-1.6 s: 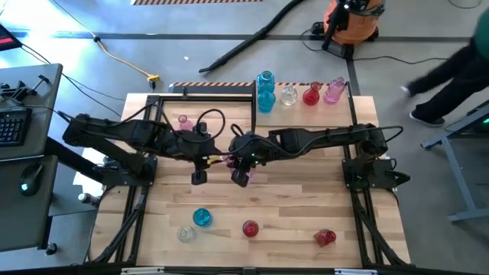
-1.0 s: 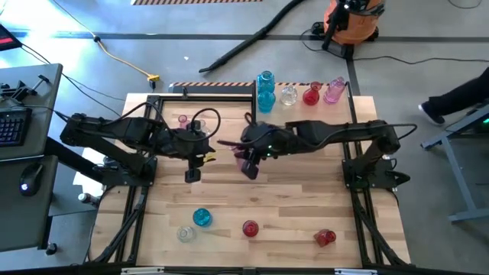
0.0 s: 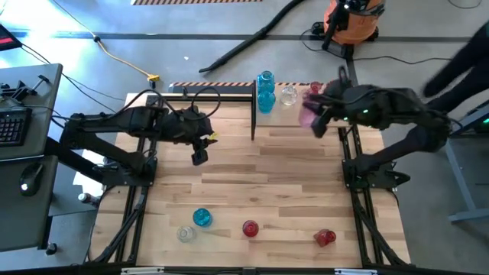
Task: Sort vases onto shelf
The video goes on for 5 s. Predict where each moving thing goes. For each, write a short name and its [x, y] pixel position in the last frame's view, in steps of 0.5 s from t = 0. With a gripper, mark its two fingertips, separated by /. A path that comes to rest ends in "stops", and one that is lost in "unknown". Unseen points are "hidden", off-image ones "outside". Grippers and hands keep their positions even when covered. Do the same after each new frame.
pink ribbed glass vase: [309, 112] [336, 101] [356, 97] [359, 102] [374, 104] [370, 114] [348, 129] [329, 135] [326, 128] [334, 119] [338, 114]
robot's left gripper: [215, 133]/[217, 139] [214, 127]/[216, 133] [215, 119]/[217, 125] [214, 115]/[217, 120] stops
robot's right gripper: [305, 103]/[307, 100] [341, 87]/[344, 84] [359, 85]/[362, 82] [353, 97]/[354, 93] [393, 92]/[393, 88] [379, 108]/[379, 103] [354, 123]/[354, 119] [330, 129]/[331, 126] [326, 121]/[328, 119] [337, 110]/[340, 109] [339, 107]/[343, 106]

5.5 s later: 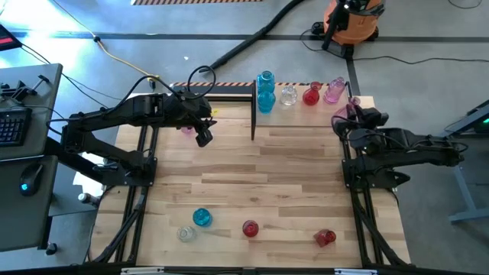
pink ribbed glass vase: [343, 113] [342, 112] [340, 110] [339, 108] [338, 106] [336, 104] [335, 102] stops
robot's right gripper: [348, 105]/[351, 104] [345, 104]/[349, 103] [346, 101]/[350, 102] [343, 100]/[347, 100] [342, 98]/[346, 99] [337, 95]/[344, 96] stops

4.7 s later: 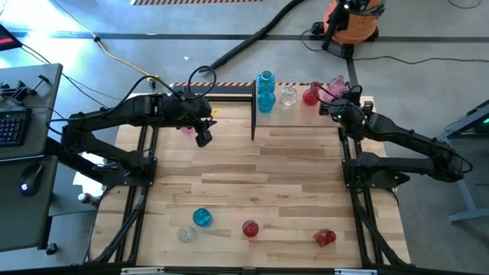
robot's right gripper: [336, 96]/[342, 96] [335, 96]/[342, 96] [335, 96]/[342, 96] [335, 96]/[342, 96] [336, 94]/[342, 94] [336, 93]/[343, 94] [335, 93]/[342, 93] [332, 93]/[346, 93] [333, 88]/[346, 89] [336, 78]/[349, 78] [332, 76]/[345, 74]

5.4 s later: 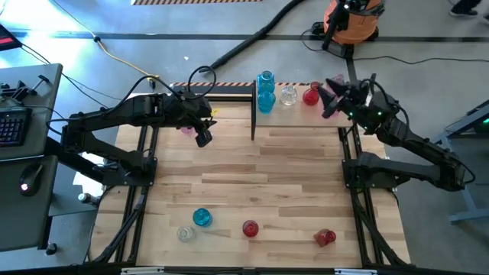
robot's left gripper: [214, 115]/[216, 121] [215, 115]/[217, 120] [215, 115]/[217, 120] [209, 120]/[212, 125] [205, 114]/[208, 119] [201, 109]/[204, 112] [202, 117]/[206, 121] [199, 123]/[203, 127] [201, 123]/[205, 127] stops
robot's right gripper: [317, 86]/[325, 80] [307, 115]/[306, 109] [302, 136]/[299, 132] [289, 150]/[287, 146] [285, 149]/[284, 144] stops

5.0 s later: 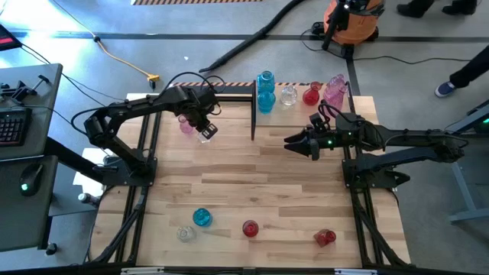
clear faceted glass vase: [203, 132] [202, 131] [208, 134] [218, 134] [230, 134] [237, 134] [239, 136] [240, 137] [240, 138] [241, 141] [241, 144]
robot's left gripper: [202, 126]/[204, 127] [200, 126]/[201, 126] [205, 127]/[205, 127] [211, 127]/[211, 127] [223, 125]/[223, 125] [230, 127]/[230, 127] [231, 129]/[231, 129] [231, 129]/[231, 129] [230, 130]/[230, 130] [231, 133]/[231, 133] [233, 137]/[233, 137]
robot's right gripper: [284, 146]/[284, 141] [284, 146]/[284, 141] [284, 146]/[284, 140] [284, 146]/[284, 140] [282, 142]/[283, 133] [273, 140]/[274, 130] [268, 136]/[267, 127] [275, 130]/[271, 118] [254, 134]/[254, 121] [242, 149]/[244, 136] [235, 147]/[239, 134]

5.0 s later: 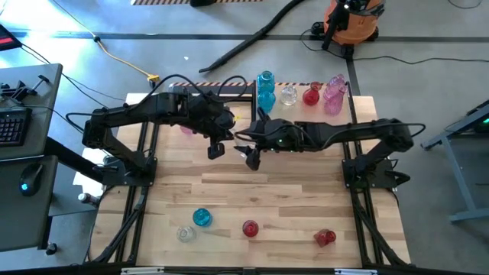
clear faceted glass vase: [241, 144] [242, 147] [242, 147] [244, 148] [247, 148] [251, 148] [269, 133] [288, 118] [321, 111] [341, 108] [336, 115]
robot's left gripper: [233, 137]/[233, 137] [234, 141]/[234, 141] [234, 141]/[234, 141] [234, 140]/[234, 141] [234, 140]/[234, 145] [231, 134]/[231, 139] [231, 133]/[231, 138] [231, 133]/[231, 138] [231, 133]/[232, 137] [231, 130]/[232, 134] [230, 126]/[231, 130]
robot's right gripper: [235, 147]/[239, 134] [232, 148]/[237, 136] [232, 146]/[236, 138] [233, 145]/[235, 141] [234, 145]/[236, 142] [242, 140]/[244, 136] [258, 123]/[260, 119] [285, 107]/[287, 102] [320, 99]/[322, 94] [340, 100]/[342, 96] [330, 112]/[332, 108]

